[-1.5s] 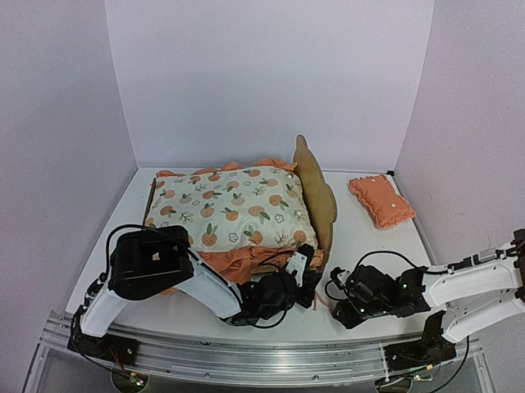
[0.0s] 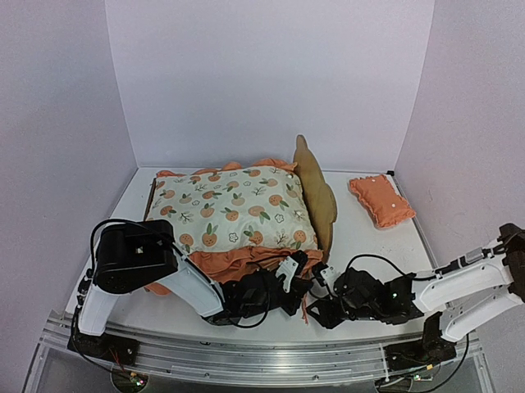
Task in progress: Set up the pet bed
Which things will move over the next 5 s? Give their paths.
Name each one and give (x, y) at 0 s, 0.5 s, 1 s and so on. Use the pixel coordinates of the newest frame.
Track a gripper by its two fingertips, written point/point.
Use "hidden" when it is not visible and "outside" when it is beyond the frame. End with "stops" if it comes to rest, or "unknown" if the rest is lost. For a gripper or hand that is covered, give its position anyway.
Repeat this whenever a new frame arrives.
robot's left gripper: (311, 285)/(311, 285) (310, 283)/(310, 283) (309, 284)/(309, 284) (309, 285)/(309, 285) (307, 285)/(307, 285) (303, 290)/(306, 294) (286, 287)/(292, 300) (280, 284)/(282, 292) (282, 266)/(286, 275) (288, 267)/(290, 274) (290, 281)/(291, 292)
robot's right gripper: (307, 310)/(317, 304) (304, 319)/(311, 314) (310, 314)/(310, 314) (327, 288)/(327, 288) (310, 288)/(310, 288) (305, 279)/(305, 279) (301, 280)/(301, 280) (297, 279)/(297, 279) (295, 278)/(295, 278) (299, 277)/(299, 277) (313, 285)/(313, 285)

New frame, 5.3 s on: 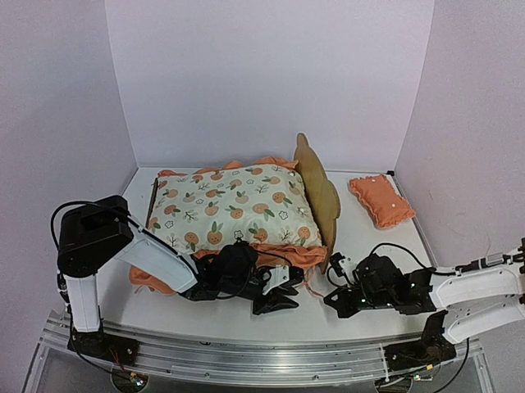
robot's left gripper: (296, 294)/(297, 305) (304, 284)/(305, 301) (306, 289)/(306, 299) (309, 289)/(309, 291) (303, 289)/(303, 289) (300, 285)/(300, 285) (297, 274)/(297, 274) (293, 279)/(293, 279) (294, 278)/(294, 278) (297, 277)/(297, 277) (304, 287)/(304, 287)
robot's right gripper: (326, 300)/(326, 300) (313, 296)/(314, 296) (312, 297)/(312, 297) (312, 296)/(312, 296) (315, 271)/(325, 271) (309, 271)/(319, 272) (314, 270)/(315, 270) (306, 272)/(314, 273) (308, 268)/(310, 269) (308, 274)/(308, 274) (305, 280)/(307, 279)

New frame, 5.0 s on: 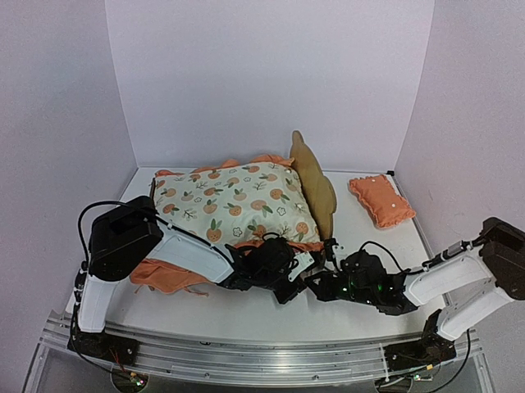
robot's left gripper: (304, 288)/(304, 288) (307, 290)/(307, 290) (308, 289)/(308, 289) (308, 289)/(308, 289) (308, 288)/(308, 289) (296, 280)/(297, 295) (300, 276)/(300, 289) (305, 272)/(308, 280) (306, 271)/(310, 277) (302, 273)/(308, 279) (304, 275)/(307, 278)
robot's right gripper: (305, 280)/(308, 280) (320, 280)/(325, 279) (316, 289)/(325, 289) (315, 282)/(319, 282) stops

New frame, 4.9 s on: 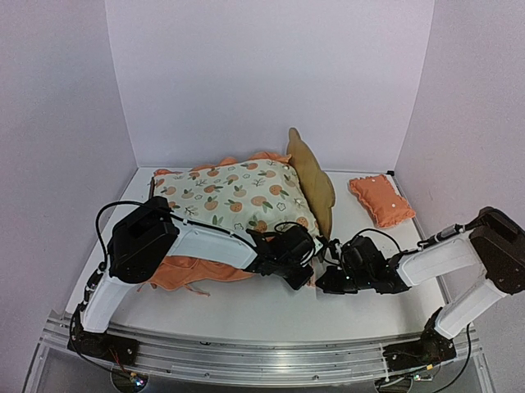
robot's left gripper: (303, 275)/(307, 279) (306, 279)/(306, 279) (301, 272)/(301, 272) (301, 254)/(301, 254) (286, 248)/(286, 248) (270, 251)/(270, 251) (285, 259)/(289, 272) (285, 264)/(285, 280) (291, 255)/(289, 267) (292, 253)/(290, 264) (297, 253)/(297, 260)
robot's right gripper: (318, 283)/(318, 283) (317, 282)/(317, 282) (316, 280)/(316, 280) (319, 276)/(319, 276) (346, 257)/(346, 257) (354, 253)/(354, 253) (341, 251)/(341, 251) (338, 251)/(338, 251) (337, 246)/(337, 246) (337, 246)/(337, 246) (335, 250)/(335, 250)

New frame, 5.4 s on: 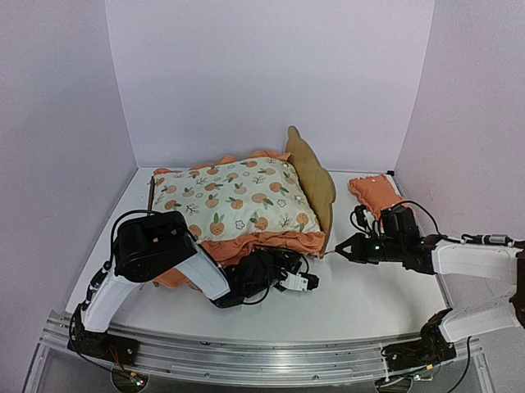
robot's left gripper: (299, 254)/(298, 262) (304, 251)/(304, 258) (309, 248)/(309, 254) (308, 249)/(308, 249) (297, 255)/(297, 255) (294, 268)/(294, 268) (295, 257)/(296, 263) (294, 255)/(295, 261) (289, 258)/(290, 265) (289, 254)/(290, 266) (267, 225)/(273, 246)
robot's right gripper: (338, 249)/(338, 249) (341, 249)/(341, 249) (340, 251)/(340, 251) (340, 251)/(340, 251) (342, 242)/(342, 242) (344, 233)/(345, 233) (344, 233)/(344, 233) (335, 253)/(348, 252) (332, 258)/(350, 252) (337, 253)/(356, 244) (325, 234)/(339, 234)

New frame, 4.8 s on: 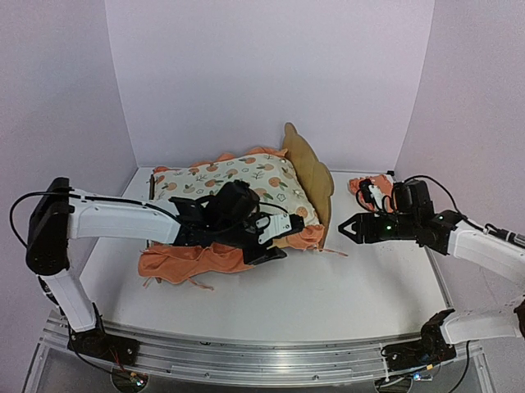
small orange pillow: (381, 200) (381, 200) (381, 200) (381, 200) (381, 200) (381, 200) (381, 200) (381, 200) (381, 200) (381, 198) (380, 177)
robot's left gripper: (280, 238)/(284, 256) (196, 197)/(209, 214) (181, 221)/(191, 238) (185, 238)/(192, 255) (186, 245)/(190, 256) (186, 249)/(186, 249) (185, 247)/(185, 247) (186, 243)/(188, 249) (185, 206)/(195, 224) (186, 198)/(199, 221) (183, 197)/(198, 222)
robot's right gripper: (339, 229)/(352, 228) (312, 234)/(327, 238) (295, 237)/(314, 239) (270, 224)/(290, 218) (283, 232)/(289, 230) (294, 225)/(295, 224) (299, 231)/(306, 229) (328, 209)/(344, 207) (394, 195)/(417, 206) (395, 205)/(406, 223) (398, 185)/(399, 185)

